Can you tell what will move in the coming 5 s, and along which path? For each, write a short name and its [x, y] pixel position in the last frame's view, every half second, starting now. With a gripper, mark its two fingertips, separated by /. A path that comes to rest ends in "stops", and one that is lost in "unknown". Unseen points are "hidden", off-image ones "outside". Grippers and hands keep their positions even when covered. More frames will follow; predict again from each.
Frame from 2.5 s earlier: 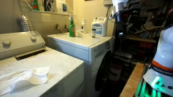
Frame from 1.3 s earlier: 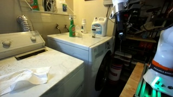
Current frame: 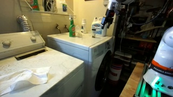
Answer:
small clear jar with black lid: [94, 33] [94, 33] [94, 33] [94, 33] [94, 33] [94, 33] [94, 33] [94, 33] [94, 33] [92, 32] [87, 31]
gripper: [107, 28]/[102, 29] [103, 32]/[98, 33] [103, 31]/[98, 32] [101, 31]/[96, 32] [99, 32]/[94, 33] [98, 33]/[92, 34] [96, 33]/[91, 35] [96, 33]/[91, 34] [95, 34]/[92, 35] [93, 33]/[90, 34] [86, 31]/[83, 32]

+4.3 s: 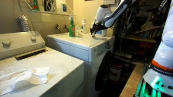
small clear jar with black lid: [94, 33] [89, 31] [85, 30] [81, 30] [80, 29] [78, 28] [75, 31] [74, 32] stops
gripper: [95, 34]/[92, 34] [89, 32]/[86, 33] [82, 30]/[79, 31] [81, 30]/[78, 30] [80, 30]/[77, 30] [78, 28]/[75, 29] [75, 31]/[72, 31] [75, 33]/[71, 33] [74, 33]/[71, 34] [77, 33]/[71, 34] [80, 34]/[74, 35]

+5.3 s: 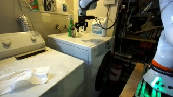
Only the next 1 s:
gripper: [85, 31]/[78, 32] [91, 26]/[86, 26] [98, 24]/[93, 24]

